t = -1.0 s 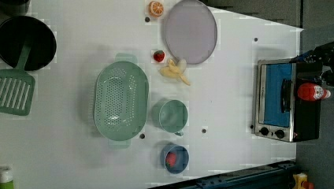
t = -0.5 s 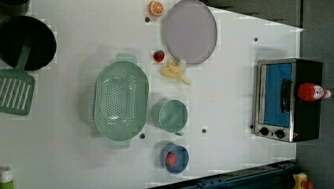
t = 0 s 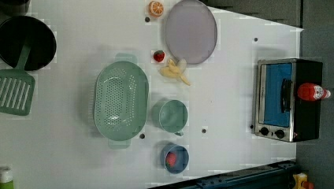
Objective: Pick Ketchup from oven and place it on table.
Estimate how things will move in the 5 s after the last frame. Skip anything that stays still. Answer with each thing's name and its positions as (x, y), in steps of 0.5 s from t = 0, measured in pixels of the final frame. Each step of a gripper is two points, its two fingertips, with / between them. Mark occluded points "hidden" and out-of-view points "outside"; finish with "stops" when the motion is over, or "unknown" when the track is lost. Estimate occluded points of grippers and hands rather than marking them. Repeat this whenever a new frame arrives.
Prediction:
red ketchup bottle: (313, 92) (313, 92) (313, 92) (314, 92) (315, 93) (317, 93) (324, 86) (329, 80) (298, 77) (255, 95) (231, 94)
black robot gripper: outside outside outside outside (315, 81)/(316, 103) (320, 84)/(320, 102) (325, 77)/(325, 97) outside (287, 67)/(308, 88) (243, 88)/(261, 103) (218, 91)/(233, 103)

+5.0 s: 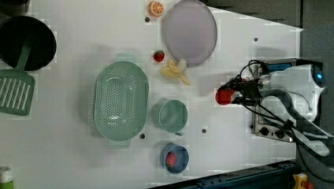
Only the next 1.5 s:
red ketchup bottle: (230, 93) (222, 97) stops
black robot gripper: (218, 90)/(232, 102) (213, 90)/(225, 105) (235, 70)/(248, 88) (296, 43)/(309, 68)

